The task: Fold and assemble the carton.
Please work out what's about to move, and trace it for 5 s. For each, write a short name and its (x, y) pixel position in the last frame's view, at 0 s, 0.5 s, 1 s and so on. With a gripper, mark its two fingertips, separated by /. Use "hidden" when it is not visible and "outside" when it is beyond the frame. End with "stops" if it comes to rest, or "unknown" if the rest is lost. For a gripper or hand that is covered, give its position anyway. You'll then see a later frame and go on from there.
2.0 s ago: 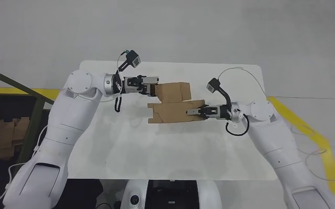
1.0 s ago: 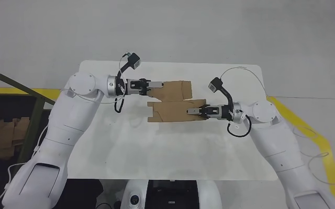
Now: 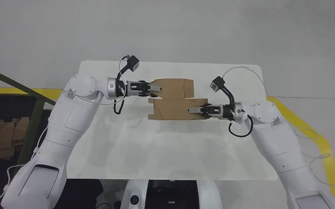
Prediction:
brown cardboard carton: (176, 100) (175, 98) (175, 101) (175, 103) (176, 106) (180, 107) (181, 107) (182, 107) (182, 107) (181, 109) (179, 111)
robot's left gripper: (162, 89)/(162, 89) (161, 87)/(162, 87) (162, 91)/(162, 91) (166, 96)/(166, 96) (168, 98)/(168, 98) (169, 97)/(169, 97) (169, 98)/(169, 98) (169, 98)/(169, 98) (169, 98)/(169, 98) (163, 101)/(166, 96) (164, 100)/(165, 95)
robot's right gripper: (188, 110)/(188, 110) (191, 103)/(192, 106) (206, 103)/(197, 100) (194, 106)/(186, 105) (195, 104)/(185, 104) (189, 102)/(181, 104) (183, 102)/(178, 103) (179, 102)/(178, 102) (179, 102)/(179, 102) (177, 103)/(177, 103) (172, 106)/(172, 106)

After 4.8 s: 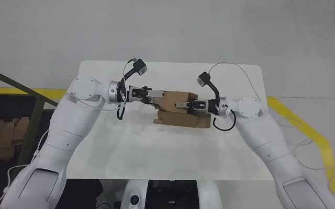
brown cardboard carton: (181, 110) (177, 112) (176, 112) (177, 111) (176, 114) (173, 118) (172, 118) (175, 113) (179, 105) (182, 99) (185, 95)
robot's left gripper: (163, 99)/(163, 94) (167, 100)/(168, 95) (168, 100)/(170, 96) (162, 98)/(162, 91) (159, 93)/(161, 86) (163, 93)/(164, 86) (166, 94)/(167, 88) (163, 93)/(163, 87) (163, 95)/(164, 90) (164, 97)/(164, 93) (168, 98)/(168, 96)
robot's right gripper: (175, 105)/(175, 105) (169, 108)/(169, 108) (169, 108)/(169, 108) (172, 105)/(172, 105) (170, 111)/(170, 111) (166, 116)/(166, 116) (165, 116)/(165, 116) (170, 109)/(170, 109) (174, 99)/(174, 99) (179, 90)/(179, 90) (180, 87)/(180, 87)

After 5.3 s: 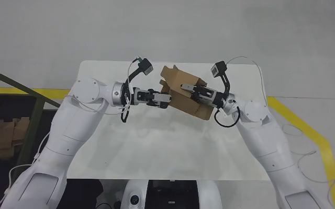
brown cardboard carton: (185, 92) (184, 91) (184, 90) (183, 91) (183, 91) (186, 93) (190, 100) (194, 103) stops
robot's left gripper: (169, 101)/(170, 99) (171, 103)/(173, 100) (171, 101)/(173, 97) (171, 101)/(172, 97) (170, 101)/(172, 97) (167, 99)/(167, 94) (153, 91)/(150, 84) (145, 81)/(146, 90) (144, 80)/(146, 90) (144, 76)/(148, 93) (145, 73)/(152, 100)
robot's right gripper: (181, 85)/(181, 85) (180, 84)/(180, 84) (177, 88)/(177, 88) (176, 88)/(176, 88) (174, 89)/(174, 89) (177, 88)/(177, 88) (184, 98)/(184, 98) (189, 101)/(189, 101) stops

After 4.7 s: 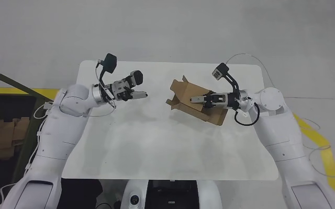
brown cardboard carton: (195, 101) (195, 101) (195, 101) (195, 101) (194, 101) (193, 101) (192, 102) (191, 104) (189, 106) stops
robot's left gripper: (142, 75)/(146, 96) (148, 77)/(156, 106) (149, 80)/(153, 115) (149, 83)/(150, 119) (152, 90)/(152, 124) (164, 102)/(159, 136) (173, 104)/(164, 140) (174, 104)/(164, 140) (173, 101)/(163, 137) (174, 100)/(164, 136) (175, 98)/(165, 135)
robot's right gripper: (190, 100)/(190, 100) (190, 100)/(190, 100) (190, 100)/(190, 100) (190, 100)/(190, 100) (189, 99)/(189, 99) (188, 99)/(188, 99) (186, 102)/(186, 102) (184, 105)/(184, 105) (183, 107)/(183, 107) (182, 109)/(182, 109) (181, 110)/(181, 111)

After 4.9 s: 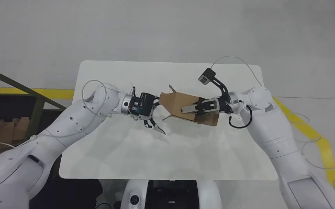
brown cardboard carton: (188, 108) (187, 108) (187, 108) (187, 109) (187, 110) (187, 111) (186, 111) (187, 111) (187, 111) (187, 111) (185, 114)
robot's left gripper: (175, 99)/(165, 135) (176, 99)/(166, 135) (176, 98)/(166, 135) (176, 108)/(172, 125) (176, 107)/(171, 125) (171, 103)/(168, 119) (171, 102)/(168, 119) (172, 101)/(169, 118) (174, 103)/(171, 118) (173, 101)/(171, 116) (160, 85)/(160, 102)
robot's right gripper: (181, 110)/(181, 110) (180, 111)/(180, 111) (180, 111)/(180, 111) (180, 111)/(180, 111) (180, 112)/(180, 112) (180, 114)/(180, 114) (179, 114)/(179, 114) (179, 114)/(179, 114) (179, 114)/(179, 114) (179, 114)/(179, 114) (178, 117)/(178, 117)

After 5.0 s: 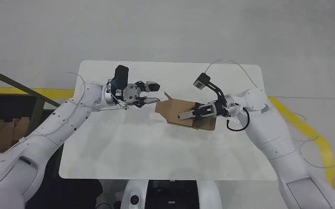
robot's left gripper: (160, 85)/(160, 102) (157, 74)/(157, 109) (150, 61)/(154, 88) (161, 68)/(165, 94) (164, 73)/(166, 103) (166, 78)/(166, 109) (169, 79)/(169, 111) (170, 79)/(170, 111) (161, 74)/(162, 104) (160, 84)/(158, 118) (164, 82)/(163, 115)
robot's right gripper: (178, 117)/(178, 117) (177, 119)/(177, 119) (175, 123)/(175, 123) (173, 122)/(173, 122) (177, 117)/(177, 117) (177, 117)/(176, 117) (176, 119)/(176, 119) (175, 120)/(175, 120) (177, 116)/(177, 116) (178, 112)/(178, 112) (175, 114)/(175, 114)

